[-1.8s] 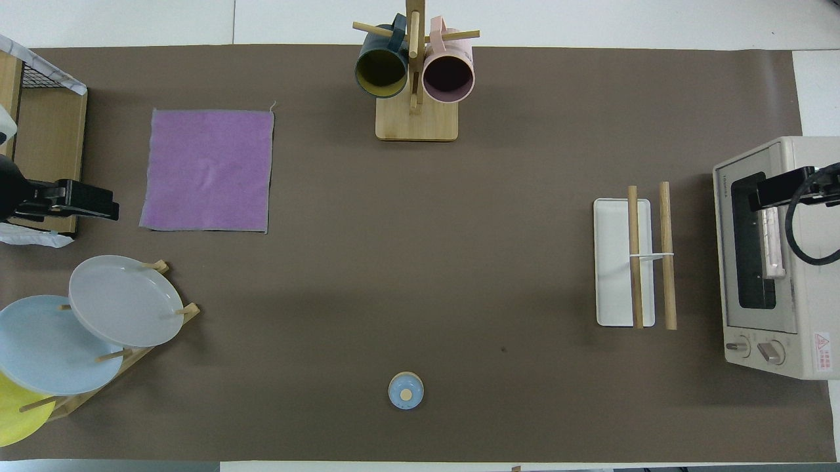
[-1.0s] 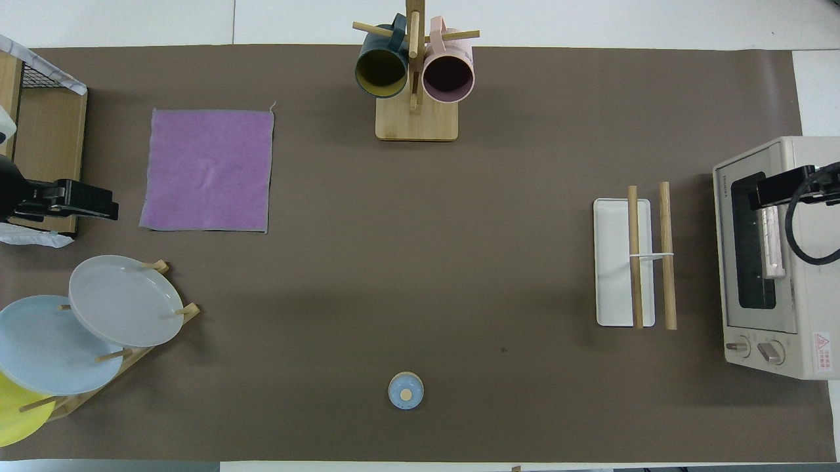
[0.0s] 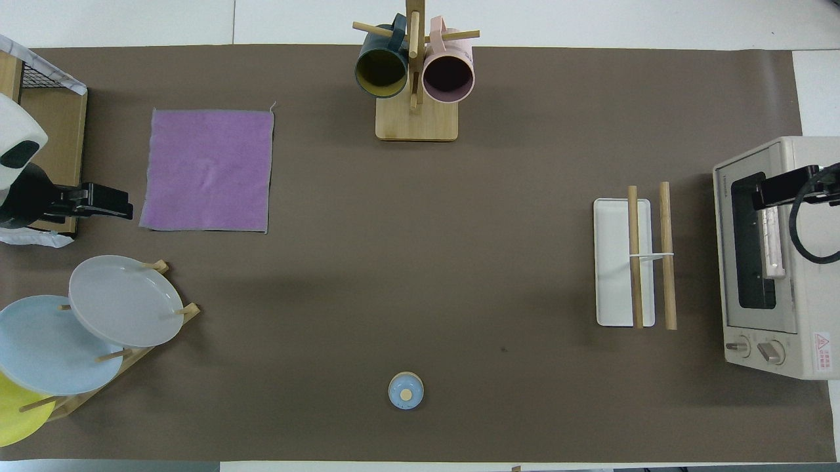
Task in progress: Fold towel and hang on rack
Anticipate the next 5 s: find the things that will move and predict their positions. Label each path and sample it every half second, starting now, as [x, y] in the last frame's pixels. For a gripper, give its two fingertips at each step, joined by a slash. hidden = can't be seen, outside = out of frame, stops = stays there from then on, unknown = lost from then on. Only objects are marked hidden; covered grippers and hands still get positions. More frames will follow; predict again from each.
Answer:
purple and grey towel: [209, 170] [209, 170] [209, 170] [209, 170] [209, 170] [209, 170] [209, 170] [209, 170] [212, 167] [222, 166] [235, 167]
robot's left gripper: [120, 212]/[55, 216] [156, 196]/[104, 202] [163, 209]/[119, 218] [160, 216]/[119, 225] [159, 215]/[126, 221] [153, 216]/[132, 219] [146, 217]/[142, 218] [144, 211]/[143, 211] [155, 195]/[154, 194] [189, 183]/[188, 182] [233, 194]/[232, 193]

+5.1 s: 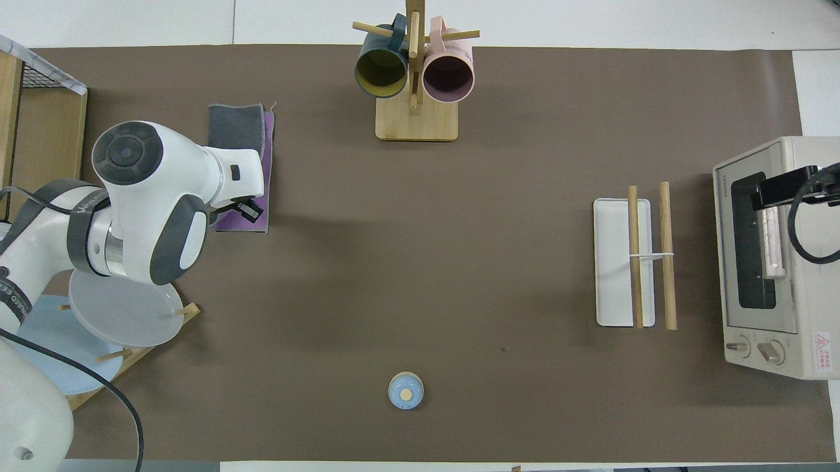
purple and grey towel: [239, 168] [240, 169] [240, 169] [239, 169] [239, 169] [239, 169] [238, 169] [239, 169] [238, 168] [269, 182] [314, 203]
robot's left gripper: [239, 201]/[239, 200] [240, 213]/[231, 207] [236, 211]/[193, 187] [208, 198]/[165, 185] [222, 204]/[183, 194] [223, 208]/[192, 200] [215, 206]/[200, 202] [211, 204]/[210, 204] [211, 196]/[210, 196] [244, 179]/[243, 180] [304, 188]/[303, 189]

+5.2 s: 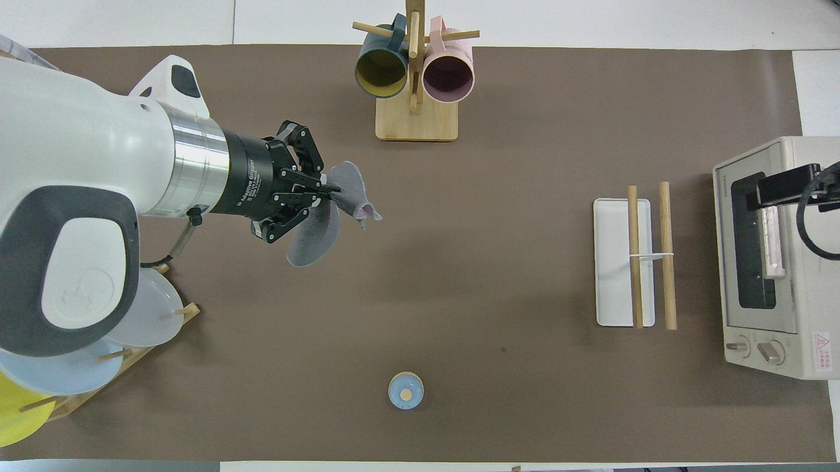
purple and grey towel: [329, 211] [399, 202] [440, 197] [444, 195] [446, 192] [445, 192] [442, 194] [466, 201] [496, 228] [592, 252] [614, 251]
robot's left gripper: [328, 190]/[328, 191] [417, 180]/[417, 182] [439, 175]/[440, 177] [447, 173]/[447, 175] [453, 166]/[453, 168] [453, 166]/[453, 168] [453, 166]/[453, 168] [468, 168]/[472, 197] [452, 151]/[457, 229] [381, 168]/[365, 235] [311, 169]/[279, 222]
robot's right gripper: [821, 202]/[753, 202] [687, 216]/[640, 170] [568, 234]/[535, 167] [524, 209]/[505, 132] [497, 218]/[478, 143] [482, 210]/[467, 147] [469, 178]/[468, 175] [470, 179]/[469, 177] [511, 210]/[510, 209] [604, 230]/[603, 229] [633, 235]/[632, 234]

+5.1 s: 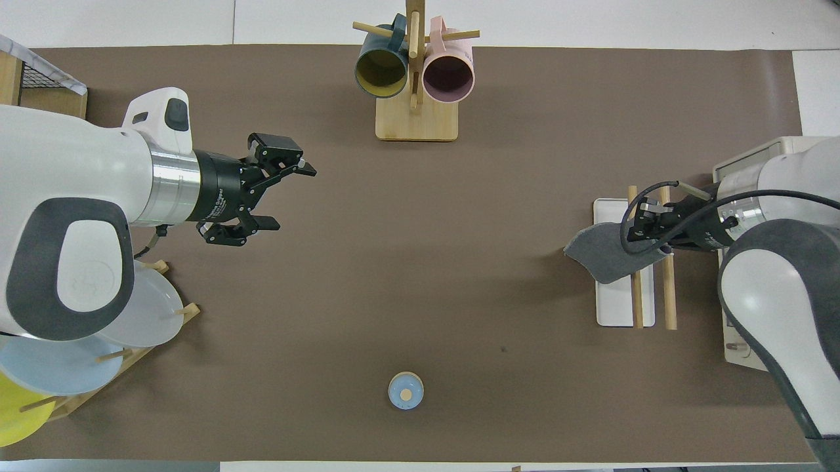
purple and grey towel: [617, 250] [608, 252] [653, 258] [661, 258] [661, 261] [646, 262] [638, 262] stops
robot's left gripper: [305, 170]/[272, 220] [239, 186]/[192, 206] [194, 203]/[138, 203] [153, 194]/[88, 190] [150, 197]/[84, 191] [153, 198]/[87, 195] [162, 206]/[99, 204] [152, 204]/[87, 204] stops
robot's right gripper: [632, 235]/[631, 235] [626, 234]/[624, 233] [698, 244]/[696, 243] [715, 249]/[714, 249] [720, 259]/[719, 259] [738, 258]/[706, 254] [790, 248]/[729, 245] [837, 261]/[768, 257] outside/[772, 239] outside/[774, 230] outside/[781, 234]

